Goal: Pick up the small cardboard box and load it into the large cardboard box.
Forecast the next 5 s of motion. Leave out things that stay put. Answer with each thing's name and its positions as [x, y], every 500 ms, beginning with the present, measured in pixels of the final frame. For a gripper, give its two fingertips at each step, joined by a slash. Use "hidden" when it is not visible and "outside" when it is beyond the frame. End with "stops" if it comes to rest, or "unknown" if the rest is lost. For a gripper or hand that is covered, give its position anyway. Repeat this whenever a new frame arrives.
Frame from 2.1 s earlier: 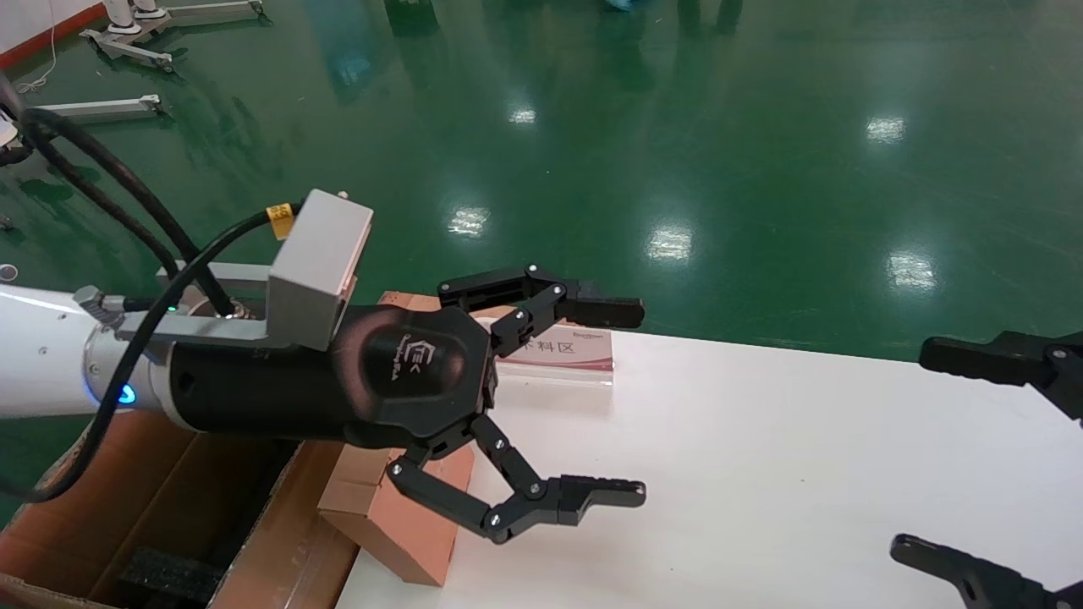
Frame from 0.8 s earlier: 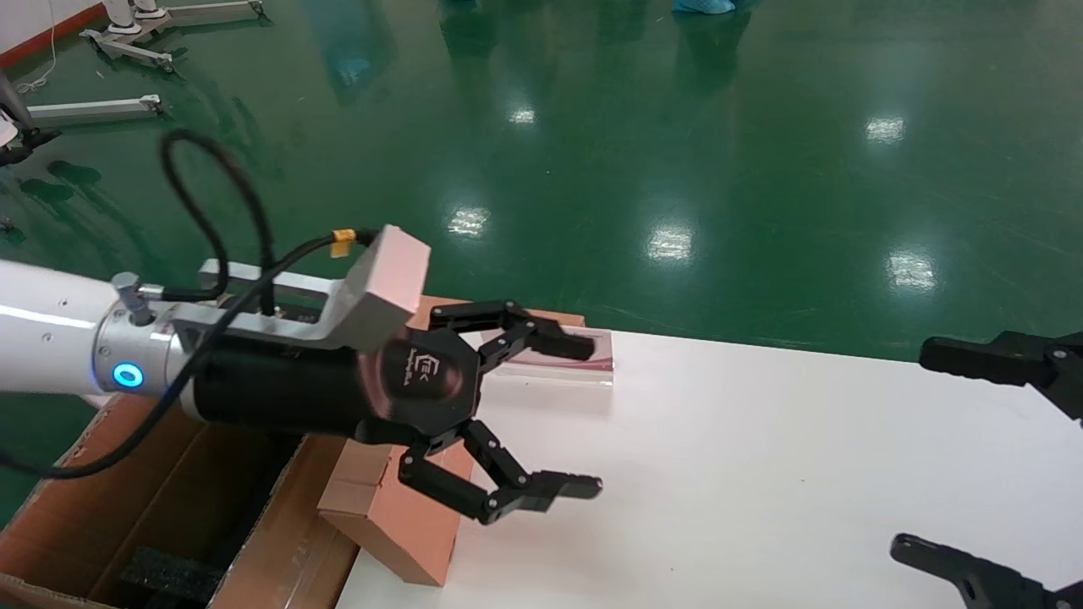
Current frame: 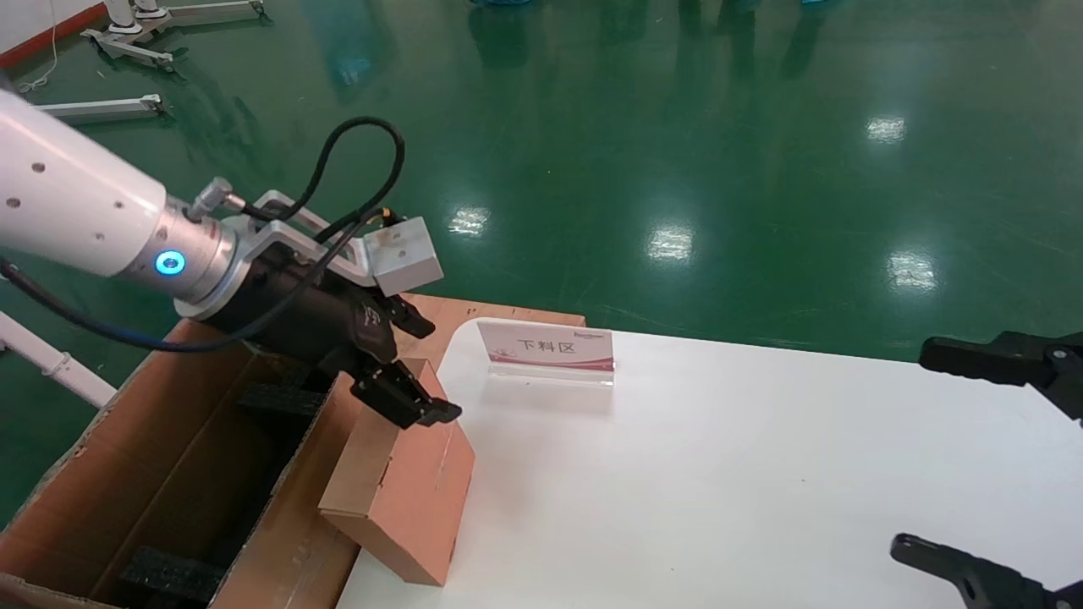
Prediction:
small cardboard box: [399, 472] [399, 472] [399, 472] [399, 472] [398, 471] [395, 471] [396, 473] [396, 474] [395, 474] [395, 465] [406, 386]
robot's left gripper: [472, 425]/[460, 352] [445, 446]/[426, 378] [413, 469]/[386, 405] [396, 485]/[365, 423] [403, 475]/[370, 416] [403, 471]/[369, 415] [408, 490]/[375, 433] [410, 493]/[377, 435] [408, 490]/[378, 438] [404, 481]/[386, 450] [412, 406]/[405, 396]
robot's right gripper: [1035, 575]/[1050, 388] [1035, 575]/[1050, 388] [1035, 575]/[1050, 388] [1035, 575]/[1050, 388] [1035, 575]/[1050, 388] [1035, 575]/[1050, 388] [1036, 575]/[1051, 388] [1035, 574]/[1050, 388] [1024, 559]/[1039, 394] [1000, 516]/[1012, 416] [991, 476]/[995, 445]

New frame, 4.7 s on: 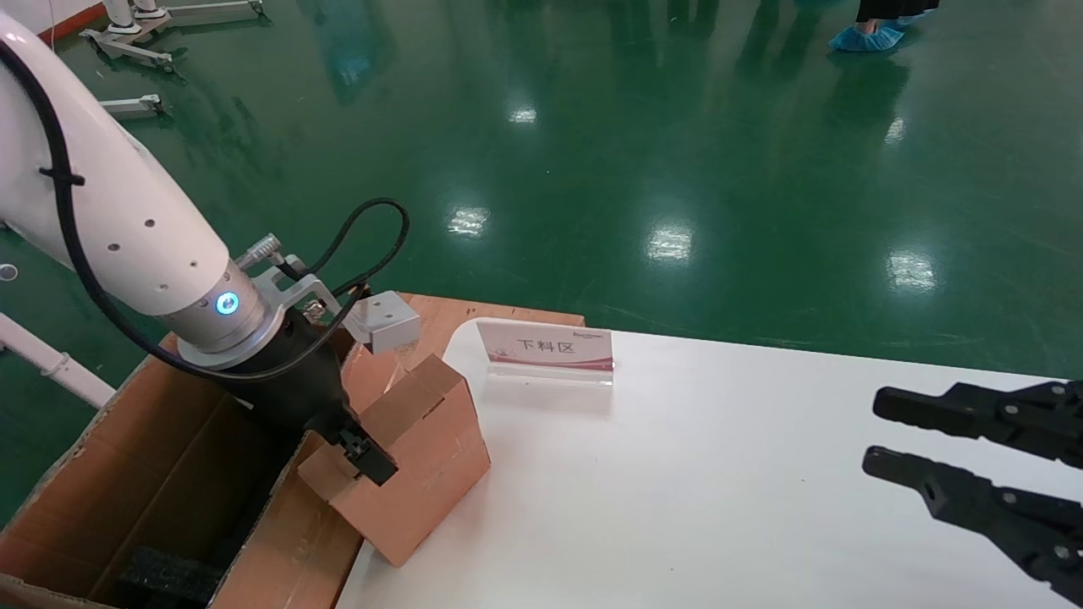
small cardboard box: [396, 458] [413, 338] [320, 118] [187, 199] [130, 276] [124, 349] [141, 399] [164, 417] [160, 439] [141, 450] [127, 449]
robot's left gripper: [404, 469]/[391, 447] [412, 325]/[405, 318] [315, 151]/[308, 144] [178, 203]/[172, 196] [85, 296]/[78, 289] [107, 372]/[100, 366] [151, 412]/[144, 408] [178, 426]/[171, 422] [167, 456]/[160, 453] [151, 462]/[144, 458] [136, 455]/[130, 450]
robot's right gripper: [994, 497]/[1002, 428] [991, 468]/[993, 451] [991, 464]/[992, 455] [991, 477]/[995, 443] [1001, 518]/[1013, 415] [1026, 560]/[1040, 393] [1036, 574]/[1050, 388] stops

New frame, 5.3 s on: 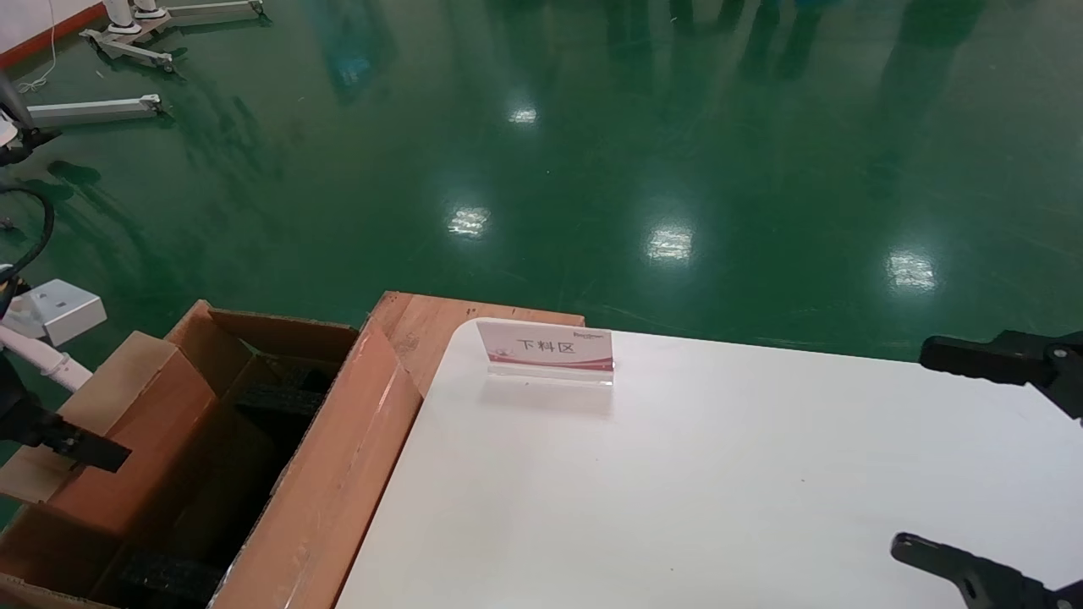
small cardboard box: [122, 450] [125, 457] [128, 464] [135, 468] [130, 475] [130, 481] [168, 492] [227, 509] [250, 516] stops
robot's left gripper: [134, 453]/[127, 448] [128, 456]/[121, 452] [131, 462]/[124, 458] [138, 469]/[131, 466] [124, 478]/[117, 474] [124, 482]/[111, 475] [132, 486]/[99, 468] [187, 436]/[138, 404] [300, 326]/[251, 285] [364, 320]/[324, 271] [473, 372]/[450, 306]

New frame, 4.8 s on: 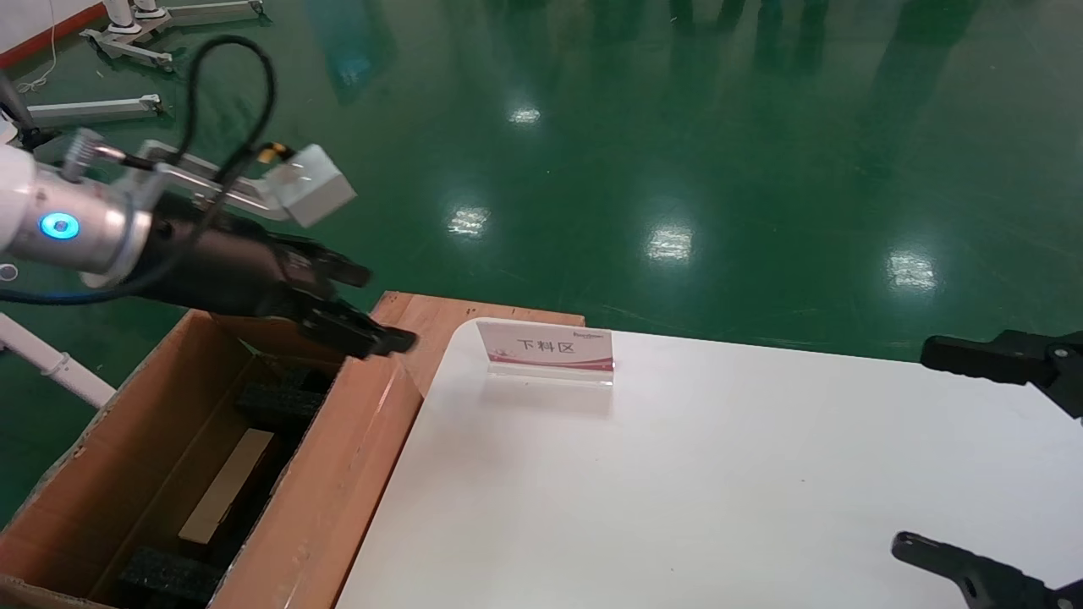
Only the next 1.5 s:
robot's left gripper: [429, 348]/[399, 290] [537, 412]/[523, 332] [625, 479]/[626, 366] [650, 514]/[658, 357]

